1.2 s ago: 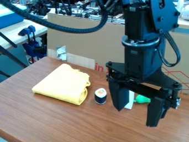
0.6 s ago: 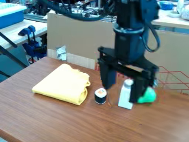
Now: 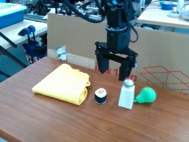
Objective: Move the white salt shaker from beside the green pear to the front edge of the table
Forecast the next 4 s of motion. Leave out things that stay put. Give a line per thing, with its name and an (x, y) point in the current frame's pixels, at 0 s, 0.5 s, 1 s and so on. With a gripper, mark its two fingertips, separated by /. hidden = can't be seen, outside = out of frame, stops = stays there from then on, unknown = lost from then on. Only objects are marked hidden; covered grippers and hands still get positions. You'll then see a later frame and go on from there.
white salt shaker: (127, 95) (127, 95) (127, 95) (127, 95) (125, 94) (123, 92) (123, 103) (130, 134) (136, 139)
black robot gripper: (102, 73)/(122, 81) (108, 76)/(126, 82) (111, 80)/(129, 87) (115, 84)/(132, 92) (116, 86)/(130, 92) (115, 86)/(126, 90) (113, 97)/(126, 102) (118, 127)/(132, 133) (125, 133)/(139, 140)

